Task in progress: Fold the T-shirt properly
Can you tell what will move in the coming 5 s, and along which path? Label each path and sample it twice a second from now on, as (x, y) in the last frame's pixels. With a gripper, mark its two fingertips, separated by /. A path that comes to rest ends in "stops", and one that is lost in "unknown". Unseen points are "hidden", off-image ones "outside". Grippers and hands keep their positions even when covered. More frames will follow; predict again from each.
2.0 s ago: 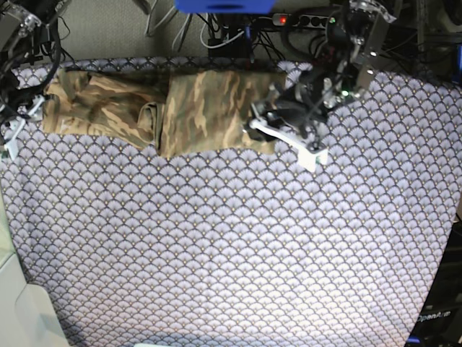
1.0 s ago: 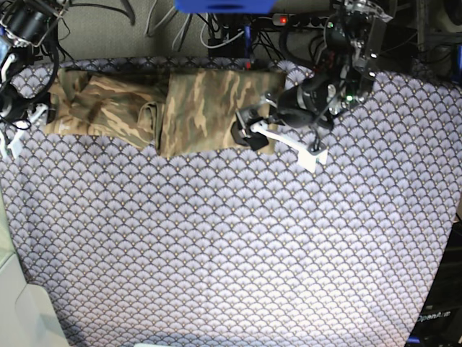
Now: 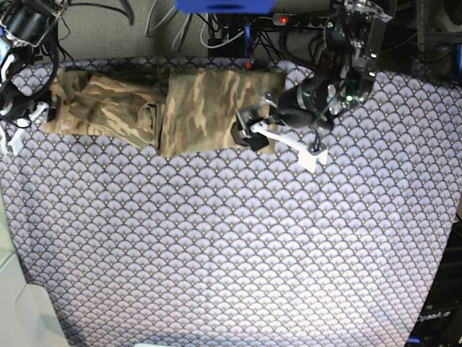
camouflage T-shirt: (170, 109) (171, 109) (172, 109) (173, 109) (175, 109) (175, 109) (176, 110) (177, 110) (179, 110) (183, 110) (186, 112)
robot's right gripper: (54, 114)/(31, 114) (61, 111)/(38, 110) (64, 111)/(40, 110) (76, 112)/(55, 109) (77, 111)/(56, 109) (86, 110)/(66, 110) (95, 106)/(75, 108) (103, 102)/(82, 105) (105, 102)/(85, 105) (102, 104)/(94, 104) (94, 118)/(88, 119)

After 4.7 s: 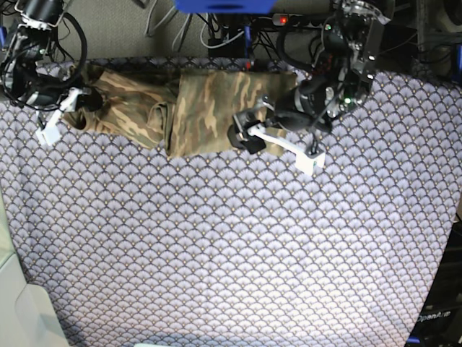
camouflage T-shirt: (185, 110) (186, 114) (188, 117) (189, 120) (193, 123) (212, 122) (219, 124) (225, 118) (225, 117) (224, 117) (228, 116)
robot's left gripper: (264, 127)/(231, 140) (264, 127)/(230, 141) (278, 131)/(278, 132) (315, 108)/(315, 108) (282, 119)/(282, 119) (288, 123)/(288, 123) (284, 133)/(284, 133) stops
robot's right gripper: (101, 104)/(95, 104) (95, 128)/(89, 130) (98, 129)/(91, 131) (98, 130)/(92, 132) (114, 140)/(107, 143) (171, 135)/(165, 141) (196, 154)/(190, 160) (239, 140)/(234, 147) (239, 137)/(234, 143) (235, 136)/(233, 139) (258, 139)/(257, 141)

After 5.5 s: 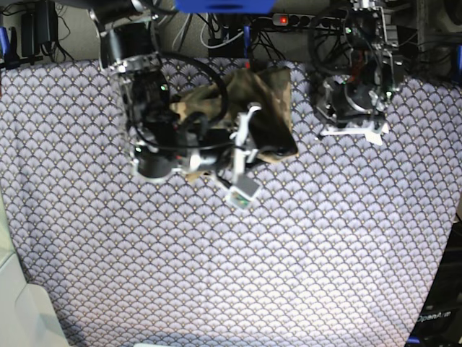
camouflage T-shirt: (236, 120) (240, 121) (238, 120) (233, 118) (229, 119) (232, 118) (248, 114) (254, 117) stops
robot's left gripper: (318, 121)/(318, 121) (324, 101)/(324, 101) (324, 100)/(324, 100) (346, 82)/(346, 82) (346, 92)/(345, 92) (331, 101)/(331, 101) (328, 105)/(328, 105) (332, 102)/(332, 103) (312, 116)/(312, 116) (313, 137)/(313, 138) (319, 143)/(319, 143)
robot's right gripper: (288, 148)/(287, 149) (309, 149)/(307, 150) (315, 143)/(304, 161) (284, 153)/(275, 169) (203, 158)/(202, 159) (146, 152)/(145, 152) (185, 118)/(184, 119) (206, 134)/(205, 135) (197, 133)/(196, 135) (213, 138)/(212, 139) (215, 151)/(215, 152)

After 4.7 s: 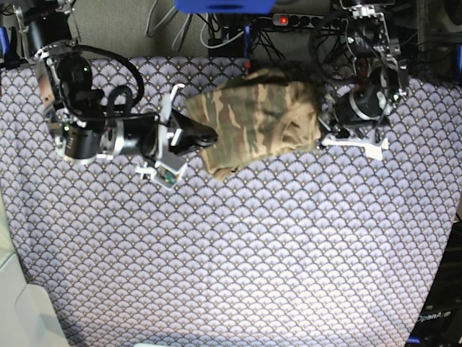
robot's left gripper: (316, 139)/(316, 139) (319, 146)/(319, 146) (323, 144)/(323, 145) (326, 139)/(326, 139) (308, 131)/(308, 131) (309, 139)/(309, 139) (309, 140)/(309, 140) (320, 161)/(320, 161) (315, 90)/(315, 90) (299, 84)/(299, 84) (286, 75)/(286, 75)
robot's right gripper: (214, 137)/(213, 138) (214, 155)/(213, 156) (240, 142)/(239, 143) (244, 146)/(244, 147) (246, 145)/(245, 146) (225, 142)/(224, 144) (221, 118)/(220, 119) (213, 136)/(212, 138) (133, 164)/(132, 165) (127, 154)/(126, 155) (128, 146)/(127, 146)

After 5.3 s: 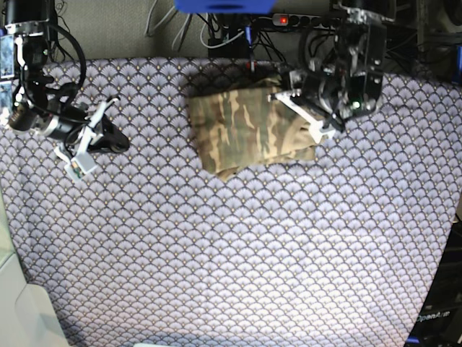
camouflage T-shirt: (256, 127) (255, 131) (255, 131) (257, 135) (266, 151) (265, 153) stops
robot's left gripper: (288, 83)/(288, 83) (291, 92)/(290, 92) (290, 89)/(290, 89) (290, 92)/(289, 92) (302, 166)/(302, 166) (298, 157)/(298, 158) (352, 155)/(352, 155) (344, 181)/(344, 181) (301, 196)/(301, 196) (285, 200)/(285, 200) (365, 179)/(365, 179)
robot's right gripper: (128, 146)/(127, 147) (158, 162)/(157, 163) (201, 181)/(200, 182) (204, 165)/(203, 166) (207, 116)/(206, 117) (170, 147)/(169, 149) (185, 167)/(184, 169) (194, 158)/(193, 159) (219, 119)/(218, 121) (235, 95)/(235, 96) (152, 124)/(151, 125)

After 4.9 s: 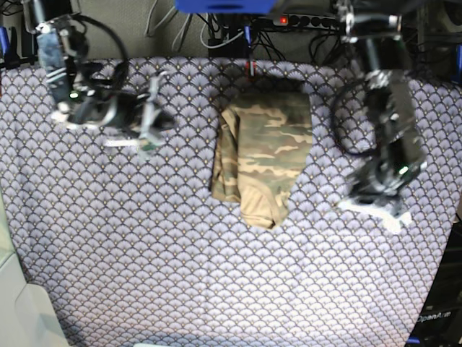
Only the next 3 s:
robot's left gripper: (347, 197)/(347, 197) (366, 89)/(366, 89) (335, 24)/(335, 24) outside outside (323, 9)/(323, 9) (327, 15)/(326, 15)
robot's right gripper: (175, 121)/(174, 123) (105, 99)/(104, 100) (80, 35)/(78, 36) (100, 3)/(99, 3) (117, 3)/(116, 3) (126, 10)/(125, 11) (121, 13)/(120, 13)

